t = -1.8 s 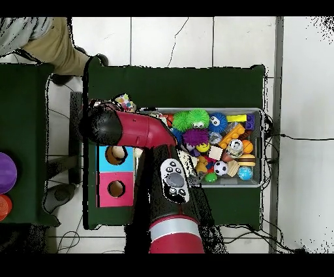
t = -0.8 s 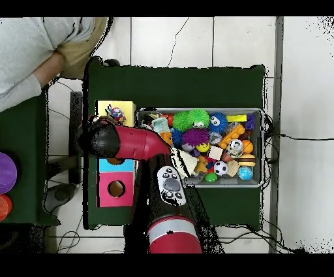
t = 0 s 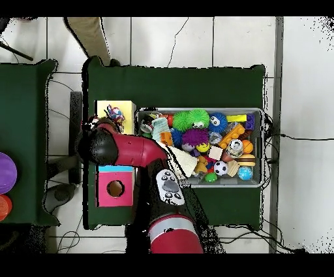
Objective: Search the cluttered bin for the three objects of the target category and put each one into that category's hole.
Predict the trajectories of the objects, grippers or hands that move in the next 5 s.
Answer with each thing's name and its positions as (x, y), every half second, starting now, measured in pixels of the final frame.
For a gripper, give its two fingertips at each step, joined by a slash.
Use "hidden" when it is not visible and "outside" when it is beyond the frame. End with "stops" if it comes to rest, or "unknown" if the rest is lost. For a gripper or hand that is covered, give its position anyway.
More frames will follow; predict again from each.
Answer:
gripper: (108, 118)/(108, 118) (108, 118)/(108, 118) (108, 118)/(108, 118) (109, 118)/(109, 118) (111, 119)/(111, 119) (118, 124)/(118, 124) (119, 123)/(119, 123) (120, 122)/(120, 122) (122, 120)/(122, 120) stops

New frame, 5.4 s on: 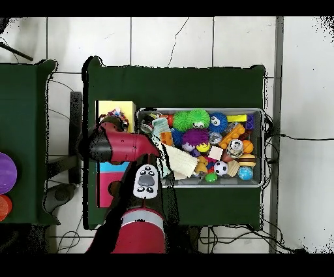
gripper: (115, 114)/(123, 115) (116, 113)/(123, 115) (116, 113)/(124, 114) (121, 115)/(121, 115) (121, 115)/(121, 115) (117, 113)/(124, 115) (117, 113)/(124, 115) (117, 113)/(124, 115) (121, 115)/(121, 115) (121, 115)/(121, 115) (121, 119)/(121, 119)

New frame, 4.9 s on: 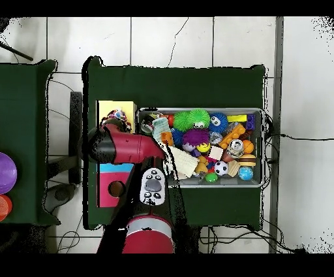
gripper: (121, 119)/(121, 119) (122, 120)/(122, 120) (119, 119)/(123, 119) (116, 118)/(123, 119) (116, 118)/(123, 119) (114, 117)/(123, 118) (114, 117)/(123, 118) (115, 117)/(124, 119) stops

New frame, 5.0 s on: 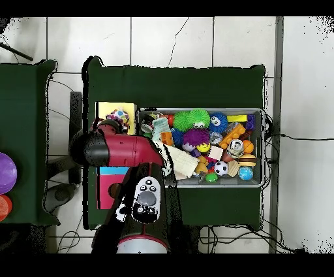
polka-dot napkin: (118, 116) (119, 115) (121, 111) (123, 109) stops
gripper: (114, 119)/(123, 121) (113, 121)/(123, 122) (123, 121)/(123, 121) (125, 120)/(125, 120) (126, 120)/(126, 120) (119, 120)/(130, 122) (117, 122)/(129, 124) (114, 122)/(125, 124) (112, 121)/(124, 123) (116, 120)/(123, 121) (123, 119)/(123, 119)

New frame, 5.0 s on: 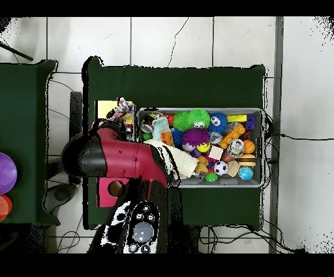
polka-dot napkin: (123, 108) (128, 108) (145, 113) stops
gripper: (123, 119)/(123, 119) (133, 115)/(133, 115) (152, 114)/(152, 114) (150, 115)/(150, 115) (146, 115)/(146, 115) (143, 116)/(143, 116) (141, 119)/(141, 119) (140, 119)/(140, 119) (146, 118)/(146, 118) (156, 115)/(156, 115) (154, 114)/(154, 114)

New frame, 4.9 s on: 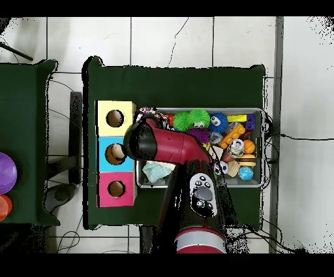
polka-dot napkin: (147, 114) (146, 115) (145, 115) (143, 115) (143, 115) (143, 115) (143, 114) (143, 114) (143, 112) (146, 104) (146, 98)
gripper: (154, 114)/(154, 114) (151, 117)/(151, 117) (151, 119)/(151, 119) (146, 117)/(156, 120) (146, 117)/(156, 120) (145, 116)/(155, 119) (144, 116)/(152, 118) (148, 115)/(148, 115) (147, 115)/(147, 115) (151, 108)/(151, 108) (155, 101)/(155, 101)

